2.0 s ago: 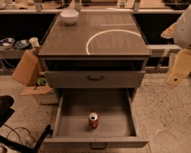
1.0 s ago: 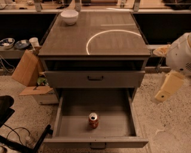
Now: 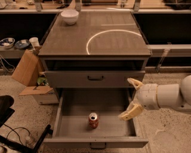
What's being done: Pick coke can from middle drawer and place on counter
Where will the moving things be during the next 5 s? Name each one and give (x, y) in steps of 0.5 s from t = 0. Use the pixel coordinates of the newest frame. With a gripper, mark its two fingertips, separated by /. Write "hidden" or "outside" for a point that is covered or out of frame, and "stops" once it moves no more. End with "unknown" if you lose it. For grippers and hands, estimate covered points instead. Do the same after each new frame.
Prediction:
robot gripper with yellow fingers: (128, 79)/(119, 117) (123, 83)/(115, 120) (116, 87)/(109, 122) (107, 91)/(102, 124) (101, 95)/(97, 126) (100, 99)/(96, 128) (99, 102)/(94, 130) (95, 106)/(90, 129) (92, 109)/(87, 127) (89, 112)/(87, 124) (88, 114)/(86, 123)

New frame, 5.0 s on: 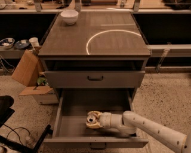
red coke can: (92, 121) (98, 118) (109, 111) (116, 88) (120, 73) (122, 61) (124, 50) (122, 37) (118, 29) (115, 30) (113, 31)
robot gripper with yellow fingers: (88, 114)/(86, 123) (94, 109)/(92, 120) (104, 100)/(101, 112) (109, 76)/(107, 87) (113, 60)/(111, 71) (115, 49)/(113, 59) (118, 37)/(115, 47) (117, 25)/(113, 32) (114, 16)/(110, 22) (112, 19)/(108, 23) (110, 21)/(107, 24)

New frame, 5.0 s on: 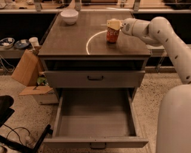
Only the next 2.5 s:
robot gripper with yellow fingers: (110, 21)/(107, 24) (110, 21)/(107, 24) (110, 21)/(107, 23) (110, 21)/(107, 23) (112, 19)/(105, 24) (114, 19)/(104, 22)

